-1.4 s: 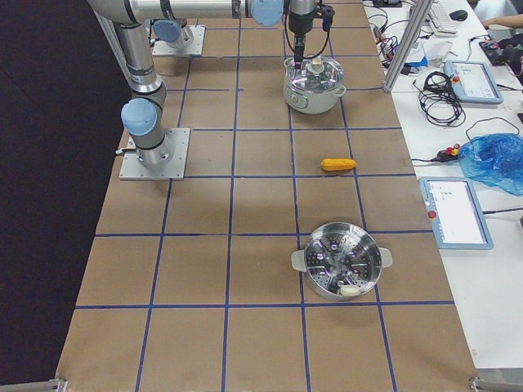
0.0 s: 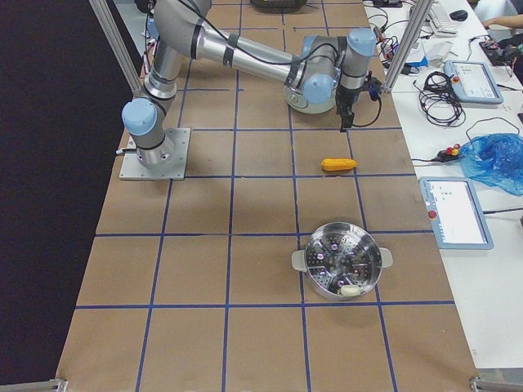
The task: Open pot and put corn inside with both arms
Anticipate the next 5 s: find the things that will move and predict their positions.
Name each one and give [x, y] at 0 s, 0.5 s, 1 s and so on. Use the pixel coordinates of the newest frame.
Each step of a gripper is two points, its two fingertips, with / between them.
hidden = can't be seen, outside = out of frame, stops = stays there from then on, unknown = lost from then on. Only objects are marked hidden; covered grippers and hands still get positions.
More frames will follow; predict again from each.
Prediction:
yellow corn cob: [338, 164] [338, 160] [338, 157] [336, 146] [330, 112] [325, 78] [320, 82] [315, 86] stops
glass pot lid: [315, 73] [315, 73] [315, 72] [315, 72] hidden hidden hidden [315, 42] stops
right gripper: [343, 132]/[342, 127] [342, 143]/[342, 137] [341, 153]/[341, 146] [340, 154]/[339, 147] [334, 120]/[333, 113] [329, 85]/[328, 79] [324, 87]/[323, 82] [319, 91]/[318, 85] [320, 85]/[319, 78] [314, 73]/[313, 68] [302, 69]/[302, 64]
left gripper: outside outside outside [315, 62]/[315, 58] [315, 49]/[315, 44] [315, 35]/[315, 31] [315, 35]/[315, 31] [315, 35]/[315, 31] outside outside outside

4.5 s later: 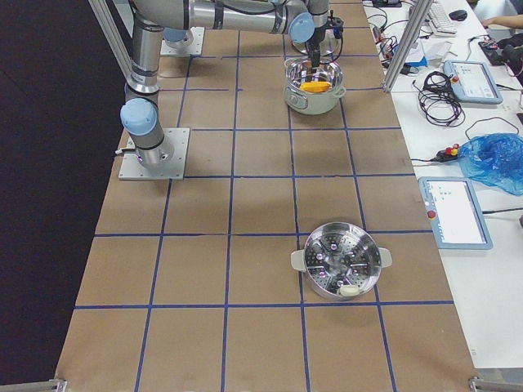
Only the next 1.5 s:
right gripper: [315, 73]/[314, 68] [302, 70]/[302, 65] [296, 65]/[296, 61] [289, 61]/[289, 57]

